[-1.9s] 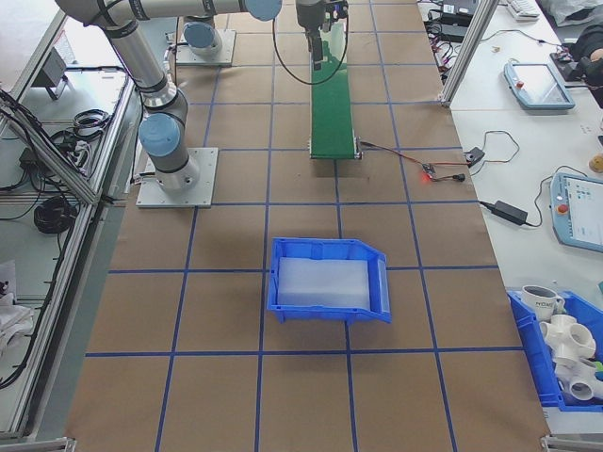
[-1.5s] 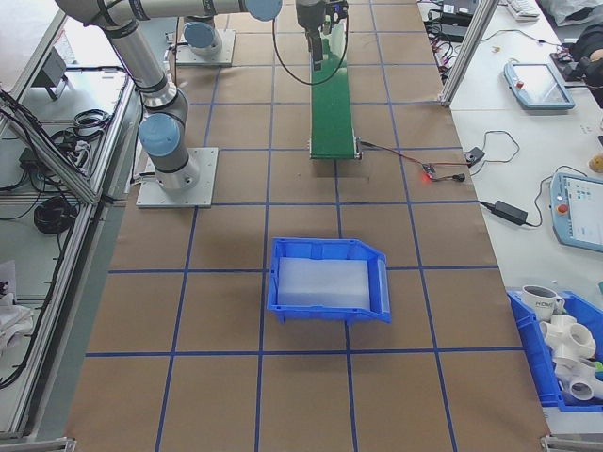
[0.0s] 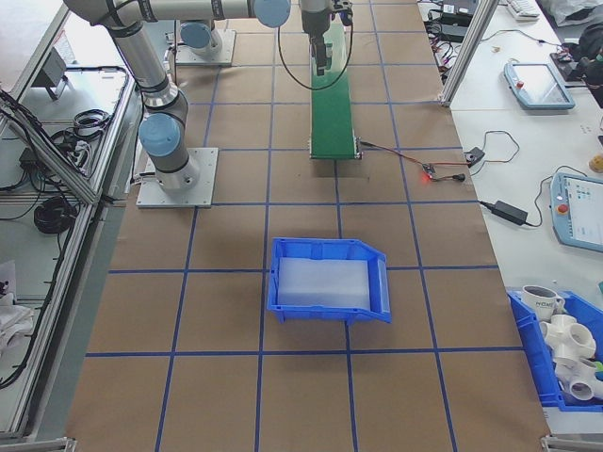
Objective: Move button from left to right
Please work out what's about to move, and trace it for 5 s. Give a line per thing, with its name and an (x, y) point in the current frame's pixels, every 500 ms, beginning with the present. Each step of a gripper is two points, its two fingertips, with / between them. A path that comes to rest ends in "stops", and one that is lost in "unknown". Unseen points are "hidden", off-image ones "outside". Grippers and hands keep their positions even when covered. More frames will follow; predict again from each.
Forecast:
green push button: hidden hidden hidden (330, 86) (331, 95) (332, 105) (333, 115) (336, 150) (337, 188) (331, 233) (325, 279)
left gripper: (320, 75)/(319, 69) (331, 95)/(330, 88) (341, 114)/(340, 108) (339, 107)/(339, 101) (338, 110)/(337, 104) (337, 116)/(336, 110) (336, 122)/(335, 116) (342, 156)/(336, 149) (344, 193)/(335, 186) (338, 236)/(327, 231) (333, 280)/(319, 276)

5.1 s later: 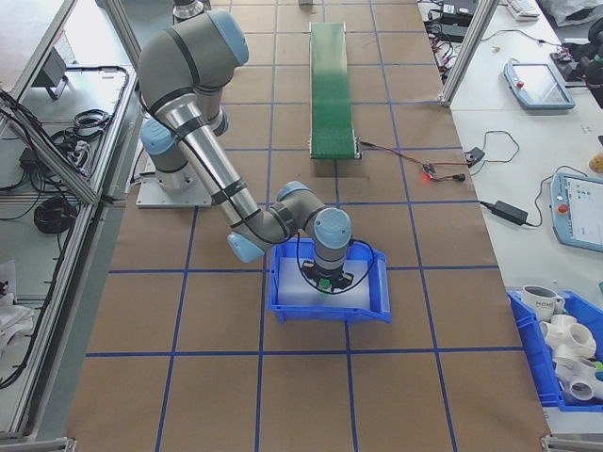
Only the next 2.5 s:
left gripper: (332, 287)/(318, 283) (330, 239)/(317, 233) (328, 190)/(316, 182) (327, 142)/(315, 133) (326, 101)/(320, 94) (325, 77)/(323, 71)

